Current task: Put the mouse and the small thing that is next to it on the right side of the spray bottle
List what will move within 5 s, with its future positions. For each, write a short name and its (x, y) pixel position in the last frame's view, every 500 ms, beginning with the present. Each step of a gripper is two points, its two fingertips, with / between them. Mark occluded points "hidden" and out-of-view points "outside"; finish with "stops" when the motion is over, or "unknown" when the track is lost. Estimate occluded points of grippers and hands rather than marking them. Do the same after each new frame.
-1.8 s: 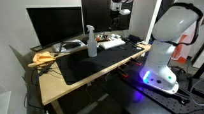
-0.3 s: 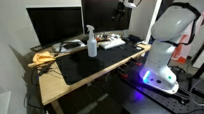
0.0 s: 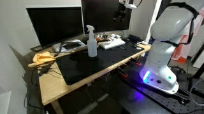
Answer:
gripper: (120, 22)/(115, 22) (121, 25)/(116, 25) (122, 25)/(117, 26) (128, 28)/(125, 29) (131, 30)/(128, 32) (129, 30)/(126, 31) (128, 30)/(126, 32) (128, 33)/(126, 35) (127, 35)/(125, 37) (128, 36)/(126, 38) (128, 37)/(127, 40)

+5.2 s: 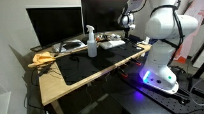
black computer mouse: (126, 40) (126, 40) (125, 39) (125, 34) (125, 32) (125, 32) (120, 35) (114, 40) (113, 41) (113, 43) (109, 50)
gripper: (127, 38)/(127, 40) (126, 39)/(126, 40) (126, 37)/(126, 39) (128, 32)/(126, 33) (126, 30)/(125, 32) (126, 30)/(125, 32) (123, 33)/(121, 35) (115, 38)/(114, 40) (114, 39)/(113, 41) (114, 41)/(113, 43) (111, 48)/(110, 50)

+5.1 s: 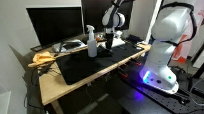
black computer mouse: (107, 51) (105, 55) (105, 56) stops
gripper: (110, 49)/(108, 52) (107, 52)/(104, 55) (108, 53)/(104, 56) (108, 54)/(104, 57) (109, 52)/(103, 56) (112, 50)/(107, 54) (117, 45)/(113, 48) (124, 41)/(121, 44) (127, 38)/(125, 41) (127, 37)/(125, 40) (126, 36)/(123, 38)

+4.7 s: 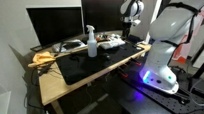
gripper: (127, 37)/(124, 40) (126, 34)/(123, 36) (128, 32)/(124, 33) (132, 31)/(128, 32) (135, 32)/(131, 32) (136, 31)/(131, 31) (134, 31)/(130, 31) (133, 33)/(129, 33) (131, 34)/(126, 34) (130, 34)/(125, 34) (128, 35)/(123, 35)

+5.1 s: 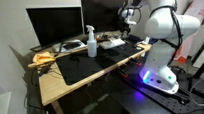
gripper: (128, 36)/(123, 36) (128, 36)/(123, 37) (127, 37)/(123, 37) (127, 37)/(122, 38) (126, 38)/(122, 39) (126, 38)/(121, 39) (124, 39)/(120, 39) (124, 39)/(122, 39) stops

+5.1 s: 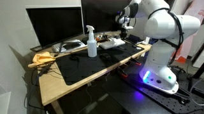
small dark item: (122, 39) (123, 39) (124, 37) (127, 35) (128, 35) (128, 35) (128, 36) (126, 39) (124, 42) stops
gripper: (124, 40)/(123, 40) (124, 40)/(123, 40) (126, 36)/(125, 37) (128, 34)/(127, 35) (129, 35)/(128, 35) (128, 36)/(128, 36) (129, 36)/(128, 36) (126, 39)/(125, 39) (124, 42)/(124, 43) (124, 44)/(123, 44) (123, 44)/(123, 44)

